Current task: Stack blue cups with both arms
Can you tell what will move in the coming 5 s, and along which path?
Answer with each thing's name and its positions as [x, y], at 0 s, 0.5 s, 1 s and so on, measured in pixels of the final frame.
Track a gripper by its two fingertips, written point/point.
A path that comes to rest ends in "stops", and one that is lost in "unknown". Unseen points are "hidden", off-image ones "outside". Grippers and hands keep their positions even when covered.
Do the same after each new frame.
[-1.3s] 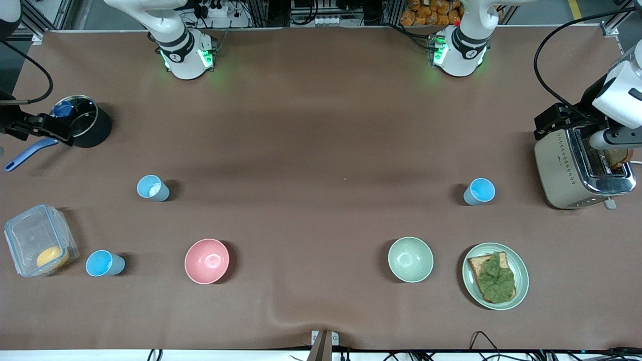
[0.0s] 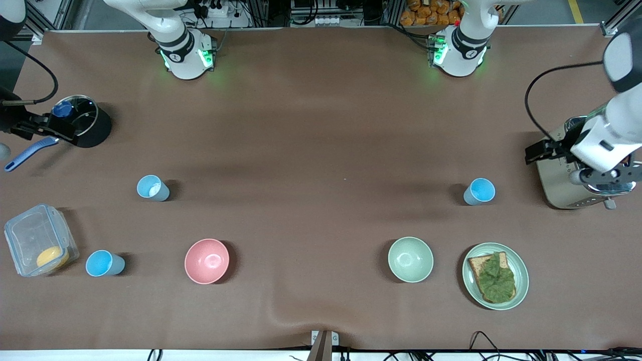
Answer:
blue cup: [152, 188] [152, 188] [152, 188] [152, 188] [152, 188] [154, 187] [156, 186] [179, 185] [232, 183] [285, 181] [316, 180]
blue cup: [480, 192] [480, 192] [480, 192] [480, 192] [480, 192] [487, 188] [497, 184] [501, 182] [497, 184] [494, 186] [465, 182]
robot's left gripper: [528, 162]/[565, 160] [505, 174]/[536, 172] [491, 183]/[520, 181] [482, 189]/[510, 189] [481, 194]/[495, 193] [491, 201]/[492, 201] [508, 195]/[509, 195] [517, 185]/[519, 186] [515, 186]/[516, 186] [508, 188]/[509, 188] [483, 187]/[484, 187]
robot's right gripper: [34, 137]/[75, 141] [53, 144]/[94, 146] [85, 162]/[121, 159] [103, 181]/[134, 180] [115, 181]/[143, 180] [125, 184]/[149, 183] [142, 184]/[149, 183] [151, 183]/[151, 183] [213, 178]/[214, 179] [291, 172]/[292, 173] [308, 173]/[311, 175]

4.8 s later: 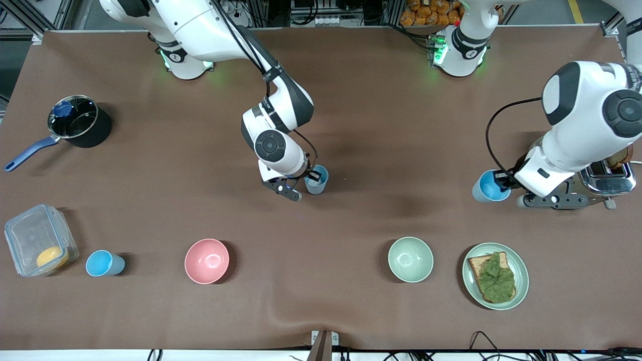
blue cup: [492, 187] [430, 176] [375, 174] [322, 174] [313, 177] stops
robot's left gripper: [502, 190]/[503, 190] [439, 177]/[441, 177] [374, 160]/[375, 159] [331, 167]/[332, 166] [320, 172]/[321, 172] [320, 172]/[321, 172] [328, 189]/[343, 181] [418, 207]/[447, 188] [471, 189]/[506, 175] [527, 152]/[567, 145] [534, 139]/[574, 134]
robot's right gripper: [307, 173]/[308, 174] [303, 174]/[316, 180] [267, 178]/[293, 190] [182, 188]/[211, 197] [104, 187]/[136, 190] [57, 158]/[93, 162] [43, 136]/[80, 140] [35, 131]/[74, 135] stops

